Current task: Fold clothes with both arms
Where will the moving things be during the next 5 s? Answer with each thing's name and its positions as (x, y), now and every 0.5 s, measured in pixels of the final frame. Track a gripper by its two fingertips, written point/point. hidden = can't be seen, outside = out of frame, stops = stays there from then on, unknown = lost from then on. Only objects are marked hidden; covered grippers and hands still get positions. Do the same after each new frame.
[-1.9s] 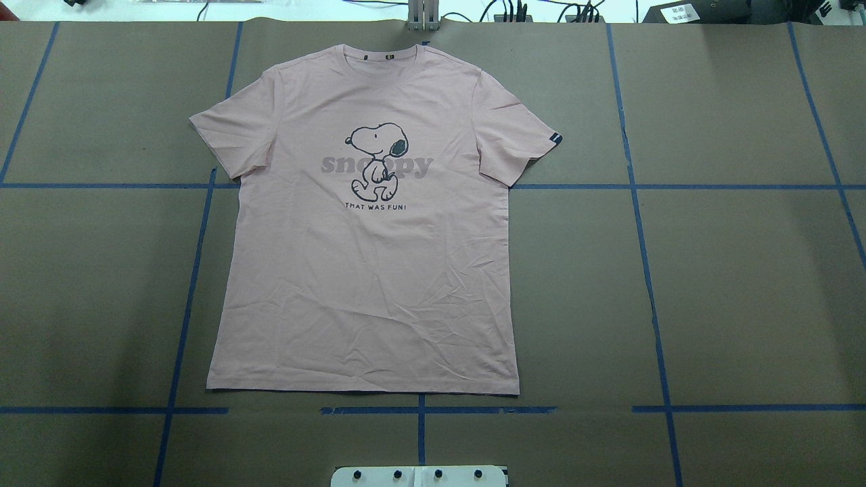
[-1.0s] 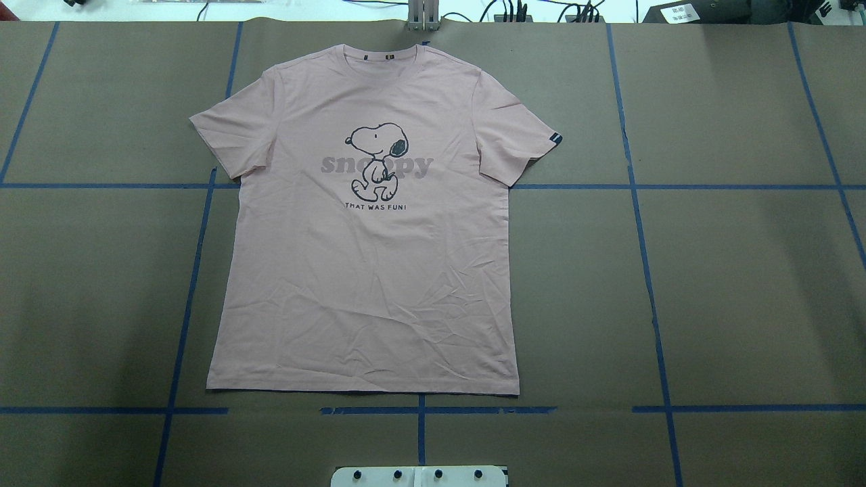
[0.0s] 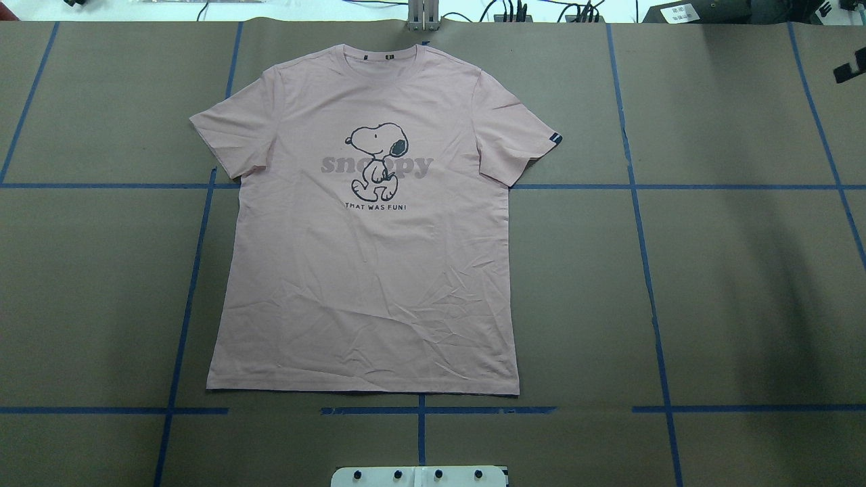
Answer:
robot's left gripper: outside (55, 48)/(95, 64) (82, 55)/(124, 70) (84, 56)/(126, 71) (87, 57)/(129, 73) stops
robot's right gripper: (831, 78)/outside (678, 69)/(729, 69) (570, 98)/(611, 102) (543, 124)/(576, 126) (545, 132)/(571, 134) (541, 135)/(566, 136) (542, 139)/(564, 140) (551, 138)/(552, 138) (521, 123)/(522, 123) (467, 128)/(468, 128) (448, 127)/(450, 128)

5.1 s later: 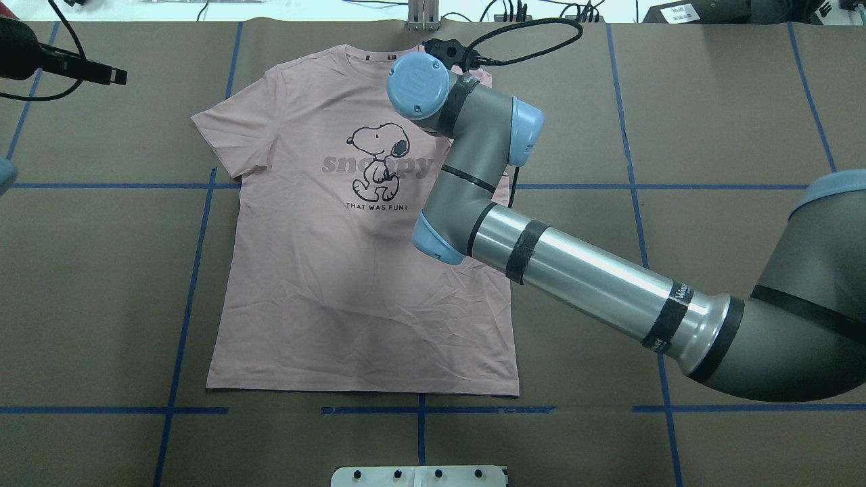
robot's left gripper: (83, 63)/(125, 78) (84, 67)/(127, 80) (105, 70)/(151, 73) (160, 88)/(189, 89) (179, 105)/(206, 106) (187, 114)/(211, 115) (190, 117)/(211, 119) (203, 117)/(204, 117) (220, 102)/(221, 102) (282, 96)/(283, 96) (316, 107)/(324, 106)
robot's right gripper: (445, 126)/(448, 127) (413, 102)/(451, 108) (455, 73)/(504, 72) (506, 81)/(553, 76) (516, 83)/(563, 78) (519, 82)/(566, 77) (524, 85)/(571, 80) stops

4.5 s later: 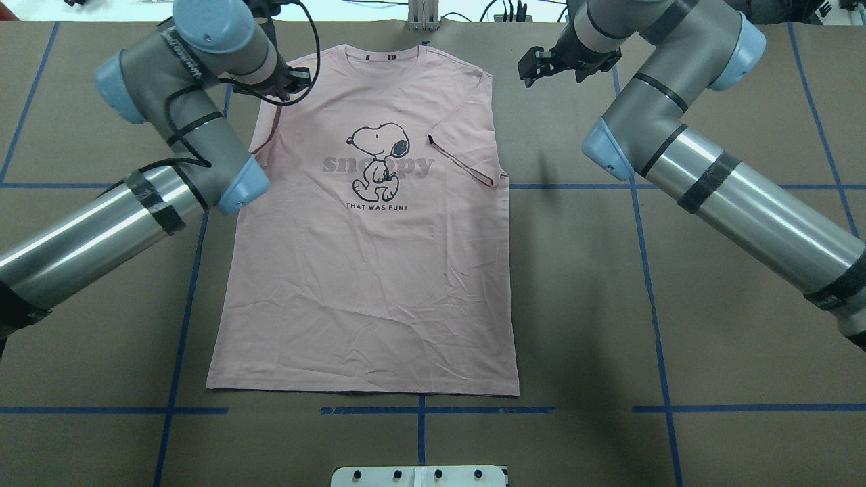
robot's left gripper: (288, 97)/(288, 97) (315, 107)/(325, 106) (276, 121)/(322, 123) (254, 175)/(305, 176) (220, 279)/(268, 277) (211, 355)/(242, 351) (209, 373)/(238, 369) (202, 378)/(231, 375) (206, 382)/(226, 379) (220, 383)/(221, 383) (225, 382)/(226, 382)
robot's right gripper: (527, 84)/(573, 79) (526, 85)/(573, 81) (482, 117)/(531, 119) (439, 270)/(496, 275) (459, 364)/(516, 372) (474, 371)/(528, 379) (476, 368)/(529, 377) (477, 366)/(531, 375) (478, 366)/(531, 375) (478, 366)/(532, 375) (489, 373)/(536, 382)

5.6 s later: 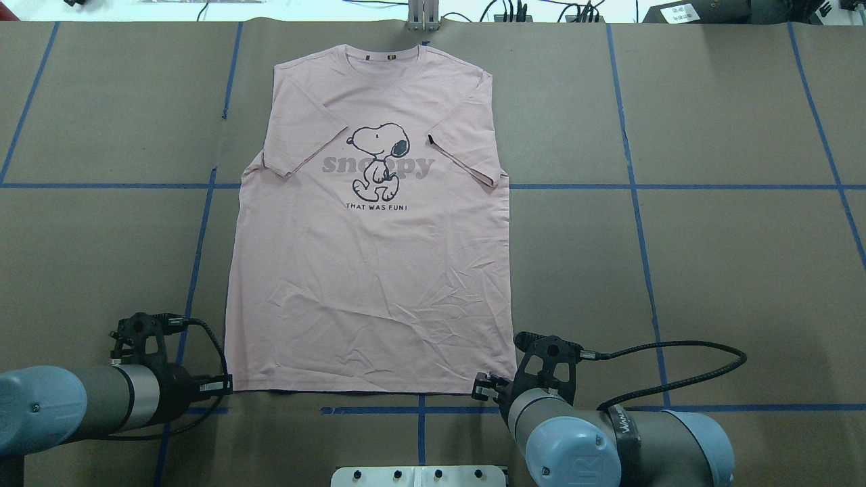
pink Snoopy T-shirt: (371, 226) (371, 226) (371, 226) (371, 226) (376, 239) (387, 272) (393, 266) (388, 231) (383, 222) (384, 215) (386, 211)
robot's left gripper: (228, 383)/(229, 383) (229, 383)/(230, 383) (229, 383)/(230, 383) (229, 383)/(230, 383) (231, 389)/(232, 389) (214, 365)/(215, 365) (225, 323)/(226, 323) (218, 239)/(219, 239) (217, 168)/(217, 168) (230, 141)/(231, 141) (234, 140)/(242, 141)
robot's right gripper: (490, 378)/(524, 386) (487, 373)/(520, 381) (489, 373)/(520, 380) (500, 375)/(500, 376) (501, 365)/(502, 365) (558, 364)/(559, 364) (555, 325)/(555, 325) (513, 203)/(514, 203) (504, 143)/(504, 143) (493, 135)/(494, 135) (488, 139)/(498, 141)

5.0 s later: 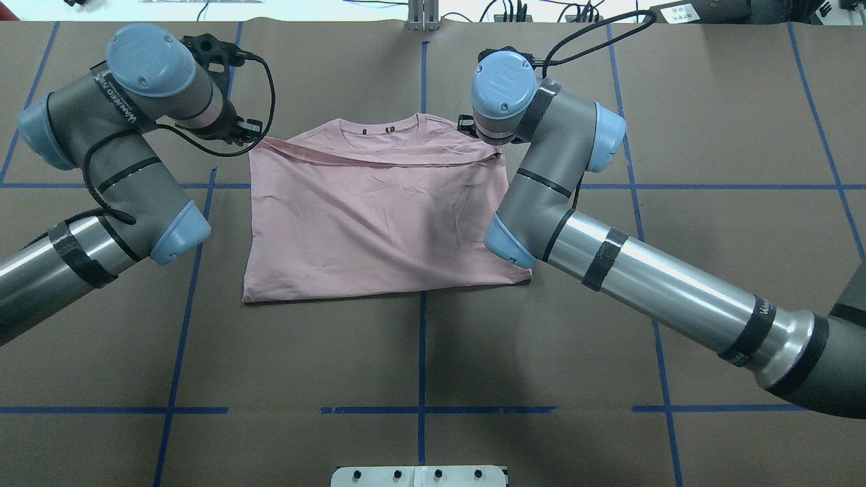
pink Snoopy T-shirt: (386, 211) (386, 211) (386, 211) (386, 211) (386, 211) (386, 211) (386, 211) (344, 196) (301, 181) (286, 162) (283, 161)
robot's left gripper: (235, 140)/(240, 141) (217, 149)/(255, 155) (213, 236)/(264, 236) (230, 270)/(264, 269) (238, 278)/(269, 278) (252, 285)/(269, 284) (255, 287)/(256, 287) (198, 223)/(199, 223) (175, 111)/(176, 111) (178, 71)/(180, 72) (116, 46)/(149, 61)
robot's right gripper: (491, 139)/(497, 140) (479, 133)/(522, 132) (503, 137)/(551, 130) (504, 137)/(552, 129) (505, 137)/(553, 129) (505, 137)/(553, 129) (505, 137)/(553, 129) (506, 137)/(553, 129) (506, 137)/(554, 129) (503, 137)/(550, 130) (436, 145)/(484, 149)

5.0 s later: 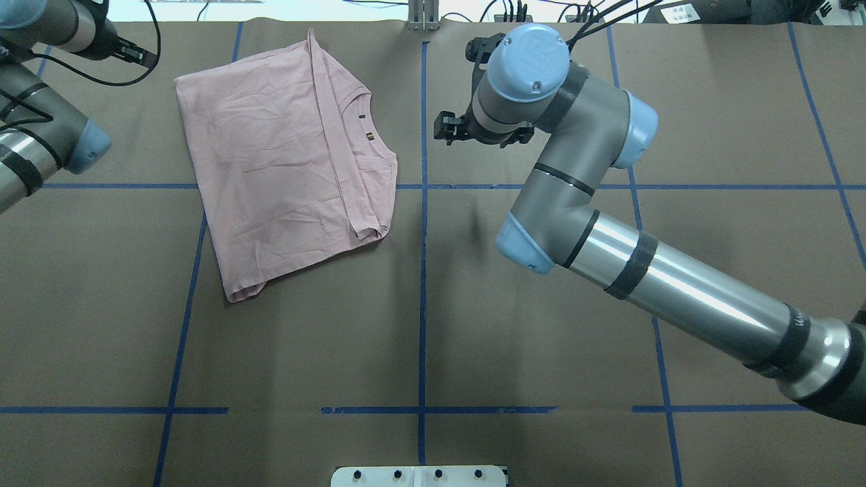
pink Snoopy T-shirt: (283, 161) (283, 161) (283, 161) (283, 161) (283, 161) (283, 161) (316, 188) (366, 237) (380, 261) stops
robot's left gripper: (121, 49)/(152, 62) (100, 40)/(145, 61) (101, 40)/(146, 61) (100, 41)/(145, 62) (99, 41)/(144, 63) (99, 42)/(144, 63) (100, 41)/(145, 63) (101, 41)/(146, 62) (107, 41)/(152, 61) (128, 65)/(173, 77) (185, 207)/(232, 204)
robot's right gripper: (445, 142)/(494, 145) (369, 183)/(401, 190) (365, 200)/(395, 205) (367, 210)/(394, 213) (367, 220)/(391, 223) (379, 221)/(380, 221) (415, 231)/(416, 231) (467, 313)/(468, 313) (446, 363)/(459, 363) (434, 349)/(487, 343) (447, 325)/(503, 321)

